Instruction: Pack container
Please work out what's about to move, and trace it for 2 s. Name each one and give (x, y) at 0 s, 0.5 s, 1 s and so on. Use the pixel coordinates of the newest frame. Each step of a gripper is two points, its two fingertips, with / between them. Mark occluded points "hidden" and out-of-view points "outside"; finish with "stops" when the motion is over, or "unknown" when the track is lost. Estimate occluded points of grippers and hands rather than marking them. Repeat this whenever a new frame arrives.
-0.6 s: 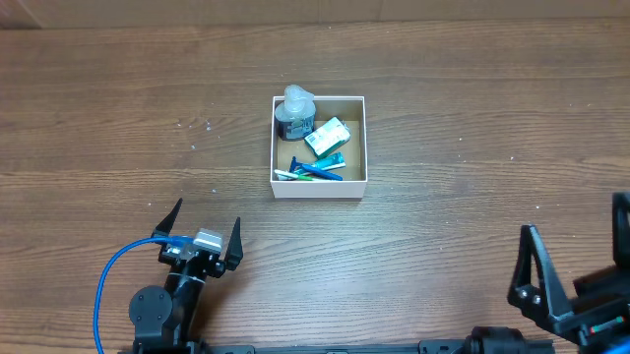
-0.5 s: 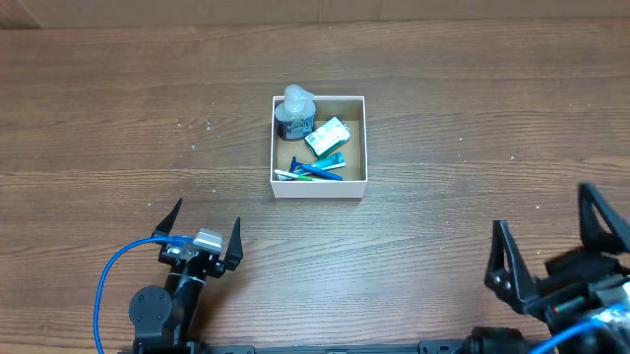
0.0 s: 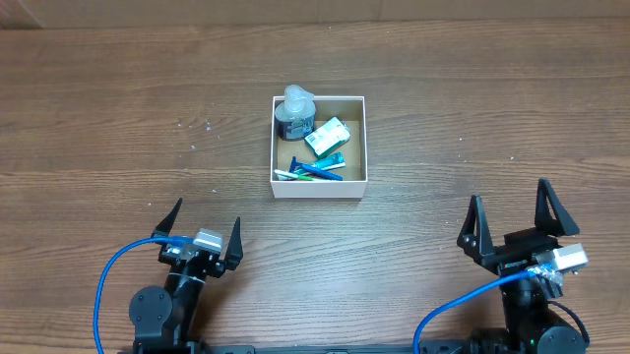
robot's right gripper: (477, 194)/(540, 181) (464, 193)/(517, 192) (459, 198)/(510, 198) stops

